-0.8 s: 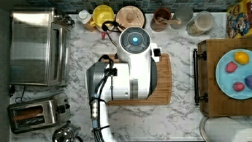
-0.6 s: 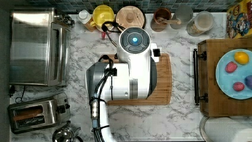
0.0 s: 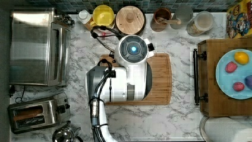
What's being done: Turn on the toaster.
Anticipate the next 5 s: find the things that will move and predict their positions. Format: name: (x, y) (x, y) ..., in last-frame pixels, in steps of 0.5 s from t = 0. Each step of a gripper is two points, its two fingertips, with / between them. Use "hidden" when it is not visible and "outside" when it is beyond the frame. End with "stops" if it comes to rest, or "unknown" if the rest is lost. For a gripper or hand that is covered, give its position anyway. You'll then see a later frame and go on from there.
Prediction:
gripper: (125, 61)/(121, 60) (107, 76)/(104, 75) (84, 93)/(80, 93) (68, 103)/(65, 104) (63, 104)/(60, 105) (59, 106)/(55, 107) (63, 107)/(60, 108) (66, 108)/(62, 109) (67, 107)/(64, 108) (68, 105)/(65, 106) (68, 104)/(65, 105)

